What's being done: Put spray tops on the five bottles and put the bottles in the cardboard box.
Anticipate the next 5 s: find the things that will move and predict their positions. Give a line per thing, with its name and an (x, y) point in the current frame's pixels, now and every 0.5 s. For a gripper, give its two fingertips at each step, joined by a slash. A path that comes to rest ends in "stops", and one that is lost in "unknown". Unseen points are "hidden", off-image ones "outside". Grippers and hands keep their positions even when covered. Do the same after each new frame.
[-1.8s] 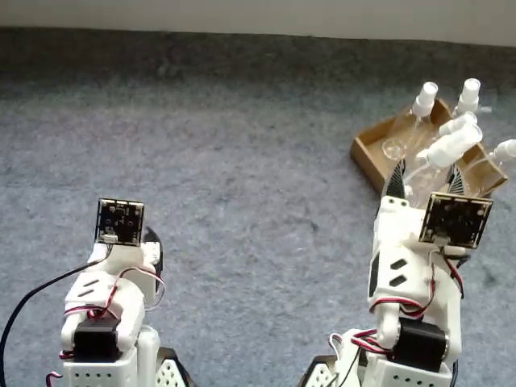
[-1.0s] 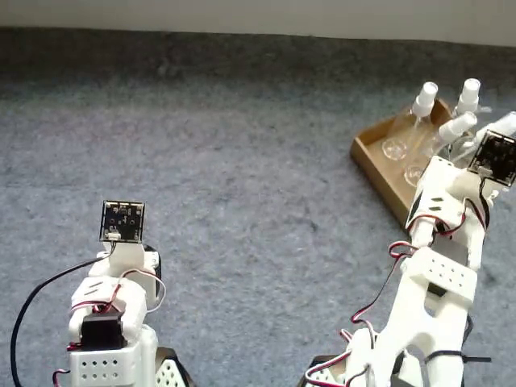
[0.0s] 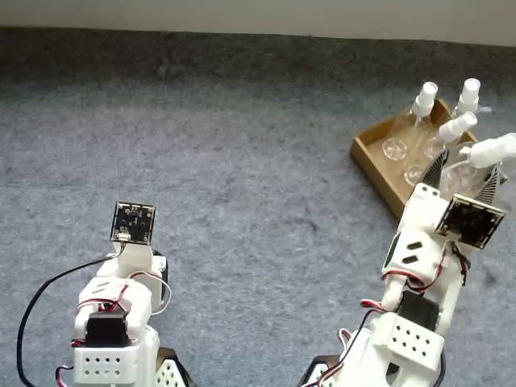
clear spray bottle with white top: (470, 168) (458, 177) (453, 182) stops
left gripper: (146, 252)/(153, 252) (146, 252)/(153, 252) (147, 254)/(154, 253) (148, 256)/(156, 255) (148, 256)/(156, 255) (148, 256)/(156, 255) (148, 256)/(156, 255) (149, 251)/(156, 250) (149, 244)/(156, 243) (157, 249)/(164, 250) (159, 269)/(167, 270)
right gripper: (447, 149)/(497, 165) (436, 161)/(480, 175) (431, 168)/(471, 181) (433, 169)/(471, 182) (432, 171)/(472, 184) (434, 173)/(479, 186) (434, 175)/(487, 192) (414, 182)/(468, 195) (382, 192)/(433, 197) (359, 200)/(393, 200) (346, 208)/(359, 207)

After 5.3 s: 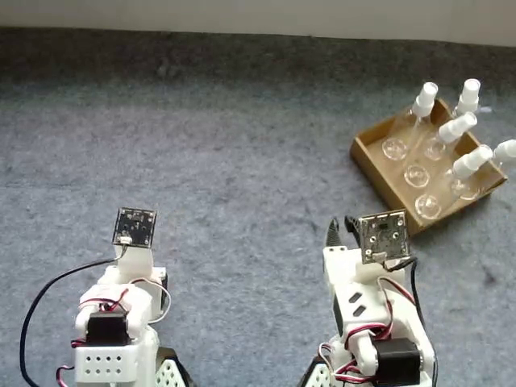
right gripper: (335, 217)/(347, 216) (328, 239)/(346, 239) (327, 256)/(335, 257) (327, 270)/(336, 271) stops

